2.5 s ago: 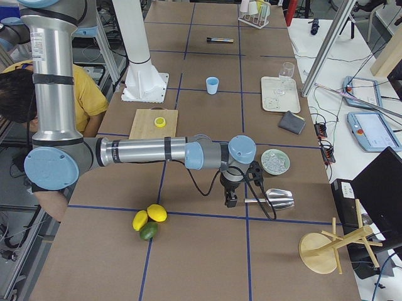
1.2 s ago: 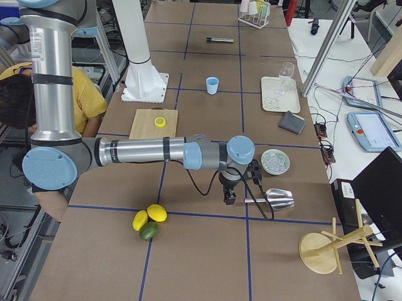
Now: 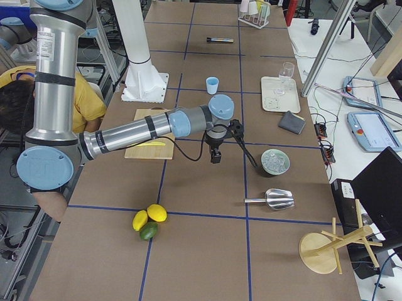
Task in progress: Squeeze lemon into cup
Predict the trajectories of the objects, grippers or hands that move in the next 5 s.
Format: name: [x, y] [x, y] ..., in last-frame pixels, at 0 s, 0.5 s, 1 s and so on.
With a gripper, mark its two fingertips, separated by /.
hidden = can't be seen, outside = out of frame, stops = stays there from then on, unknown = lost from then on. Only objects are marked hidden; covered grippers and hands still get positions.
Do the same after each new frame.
yellow lemon slice: hidden hidden [160, 122] [160, 122] [160, 122] [160, 122] [161, 122] [162, 122] [163, 121] [164, 118] [166, 115]
robot's right gripper: [208, 142]/[213, 160] [200, 128]/[203, 143] [179, 109]/[178, 123] [162, 110]/[160, 123] [159, 116]/[157, 128] [159, 117]/[157, 129] [160, 117]/[158, 128] [161, 118]/[159, 127] [164, 119]/[162, 127] [165, 116]/[164, 124] [166, 112]/[164, 120]

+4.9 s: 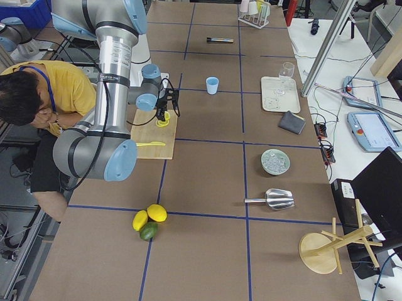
yellow lemon slice: [165, 116] [175, 106] [194, 91] [208, 80] [213, 77] hidden hidden hidden hidden hidden hidden
robot's left gripper: outside outside outside outside outside outside outside [226, 10]/[223, 14] [227, 27]/[226, 32] [228, 35]/[227, 40] [226, 38]/[225, 43]
robot's right gripper: [165, 112]/[164, 121] [174, 102]/[173, 111] [194, 88]/[192, 96] [210, 76]/[208, 84] [213, 74]/[210, 82] [214, 74]/[211, 82] [214, 73]/[211, 82] [219, 77]/[214, 89] [224, 98]/[221, 111] [222, 107]/[220, 120] [222, 107]/[220, 120]

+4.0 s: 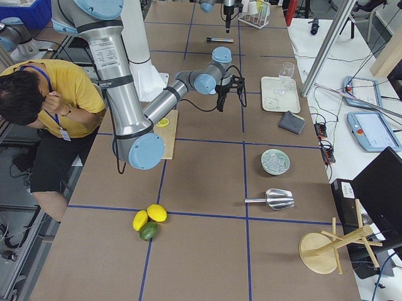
metal muddler with black tip: [220, 40] [220, 40] [220, 40] [220, 40] [221, 41] [222, 41] [219, 49] [216, 56] [218, 59] [217, 64] [217, 70]
robot's left gripper: [227, 27]/[226, 32] [228, 35]/[227, 40] [226, 38]/[225, 43] [225, 40]/[225, 43] [227, 40]/[226, 42] [228, 41]/[227, 43] [221, 55]/[218, 56] [224, 51]/[221, 52] [223, 51]/[221, 53] [222, 55]/[220, 57] [222, 61]/[220, 63]
robot's right gripper: [224, 97]/[221, 110] [222, 107]/[220, 120] [222, 107]/[220, 120] [222, 107]/[219, 120] [222, 108]/[219, 122] [223, 106]/[220, 120] [226, 109]/[223, 123] [228, 113]/[225, 127] stops

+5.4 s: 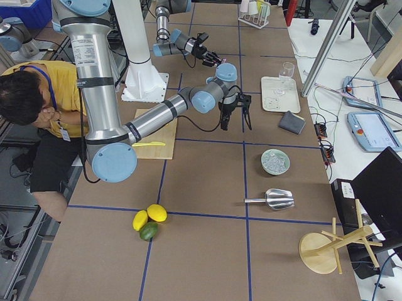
metal muddler with black tip: [217, 73] [217, 72] [216, 71] [216, 70] [222, 62] [230, 53] [237, 44] [241, 36] [233, 35] [228, 38] [226, 38]
robot's left gripper: [223, 64]/[221, 67] [222, 67]/[221, 69] [222, 68]/[220, 70] [221, 63]/[219, 65] [223, 50]/[220, 52] [234, 44]/[232, 46] [246, 38]/[244, 40] [248, 33]/[246, 35] [239, 32]/[238, 35] [235, 37]/[234, 39] [231, 37]/[231, 40]

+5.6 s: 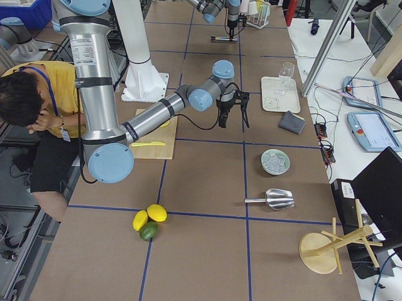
robot's left gripper: [230, 38]/[230, 40] [230, 38]/[229, 41] [230, 38]/[229, 41] [232, 33]/[231, 38] [237, 15]/[235, 20] outside/[234, 3] outside outside stops
robot's right gripper: [227, 112]/[224, 127] [227, 113]/[224, 127] [227, 113]/[224, 127] [229, 113]/[225, 128] [237, 135]/[233, 152] [238, 166]/[237, 186] [239, 180]/[238, 200] [240, 178]/[240, 199] stops

